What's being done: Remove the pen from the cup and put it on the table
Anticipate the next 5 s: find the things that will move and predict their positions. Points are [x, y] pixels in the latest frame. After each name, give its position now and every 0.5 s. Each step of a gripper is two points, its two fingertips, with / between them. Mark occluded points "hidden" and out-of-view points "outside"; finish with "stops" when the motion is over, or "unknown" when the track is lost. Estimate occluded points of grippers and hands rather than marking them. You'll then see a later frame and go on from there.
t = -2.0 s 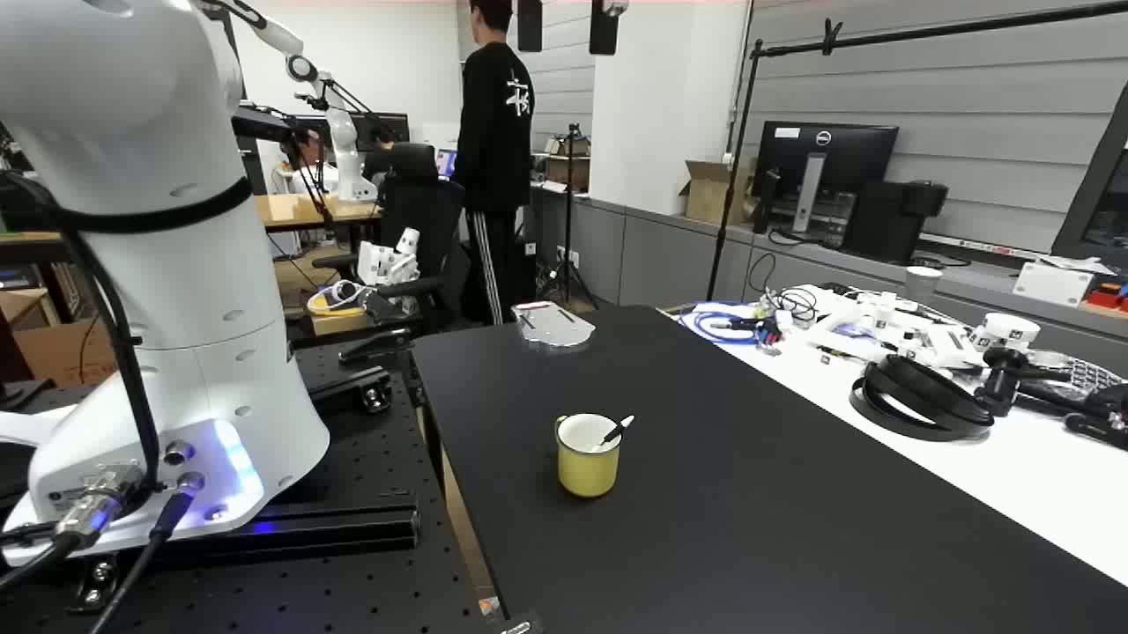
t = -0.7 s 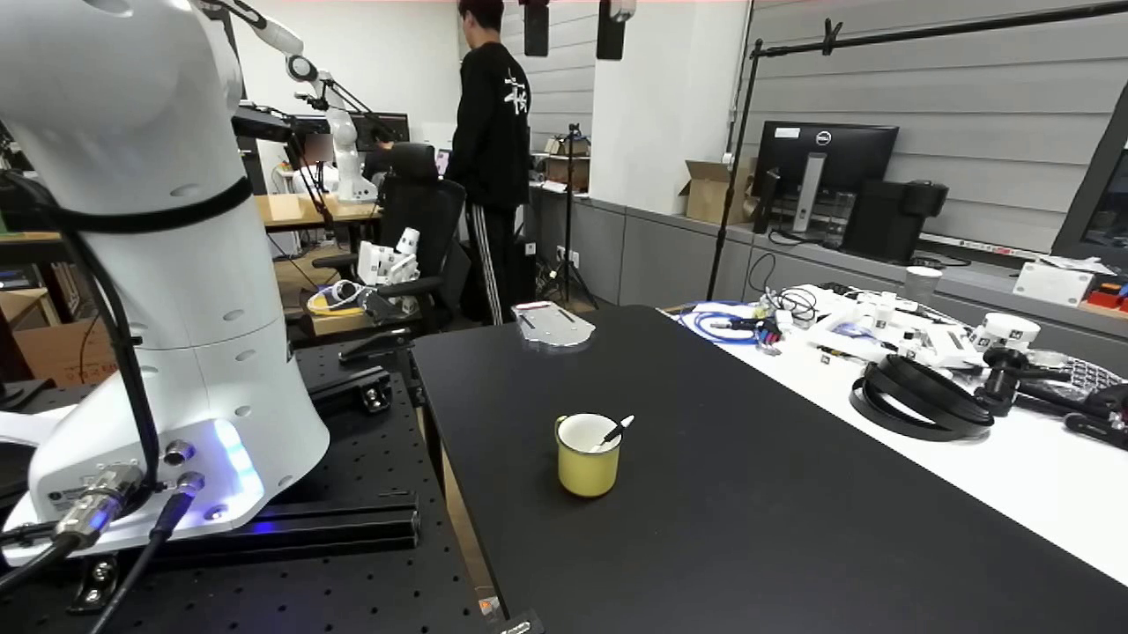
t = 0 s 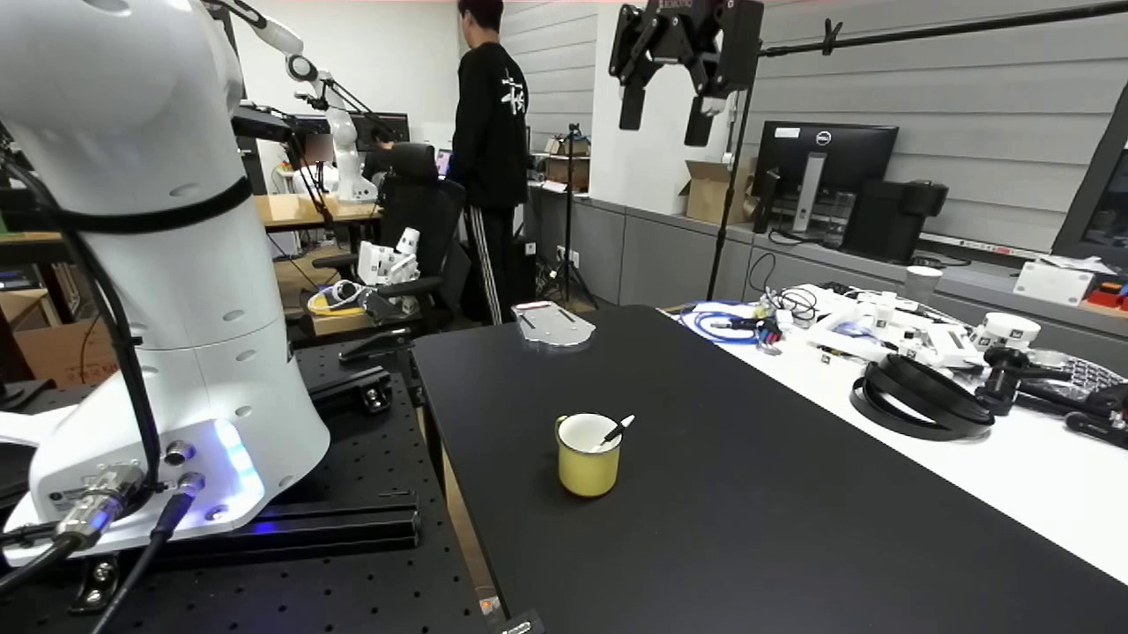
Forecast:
gripper: [697, 143]/[634, 129] [709, 189]/[674, 164] [713, 191]/[679, 166] [709, 204]/[677, 178] [701, 283]/[673, 250] [682, 352]/[659, 314] [661, 400]/[640, 359] [656, 403]/[636, 362] [643, 422]/[625, 379] [643, 436]/[626, 393] [639, 445]/[626, 409]

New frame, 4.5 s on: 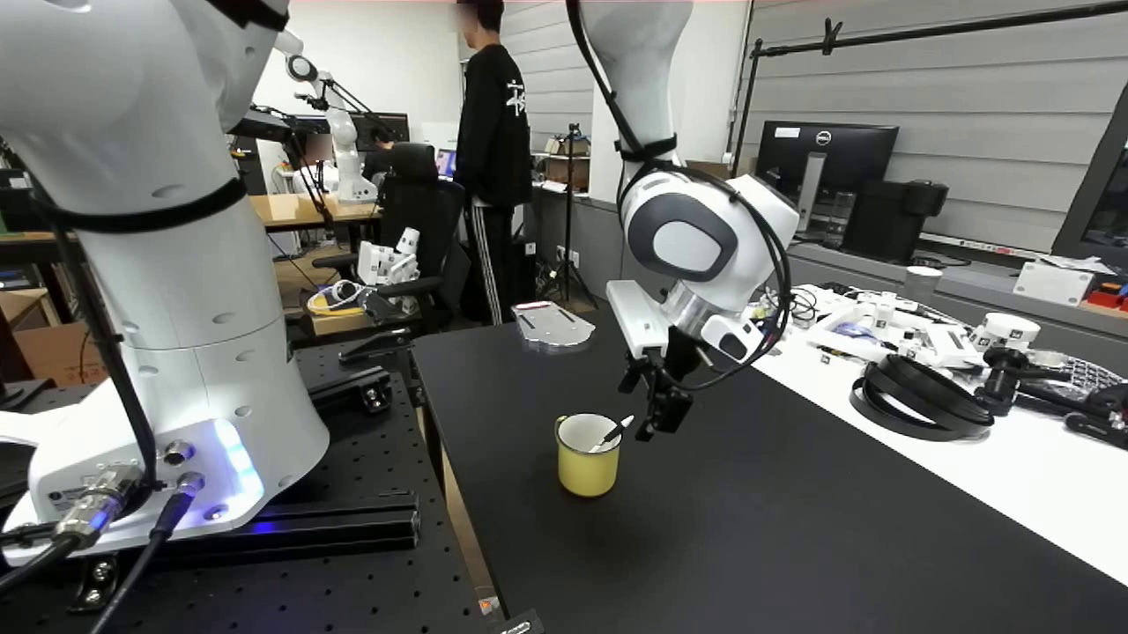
black and white pen: [604, 442] [604, 442] [604, 442] [604, 439] [604, 442] [604, 442] [605, 439] [613, 426] [633, 393] [661, 351] [694, 342]
gripper: [643, 437]/[626, 394] [638, 445]/[626, 411] [633, 448]/[628, 435] [642, 454]/[630, 423] [638, 446]/[623, 404] [632, 435]/[620, 403] [626, 427]/[622, 417] [632, 420]/[630, 415] [656, 380]/[654, 375] [689, 327]/[687, 322] [718, 327]/[719, 321]

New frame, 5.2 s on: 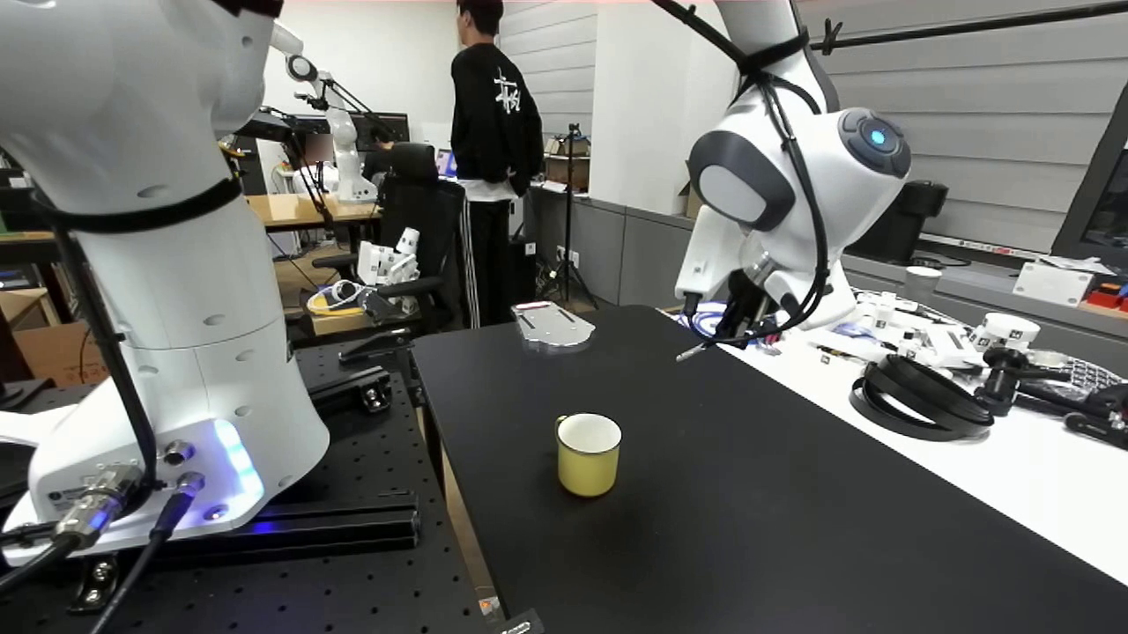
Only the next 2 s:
black and white pen: [707, 345] [694, 382] [682, 419] stops
gripper: [720, 340]/[721, 334] [704, 382]/[707, 377] [697, 428]/[701, 423] [699, 428]/[712, 410] [715, 396]/[734, 356]

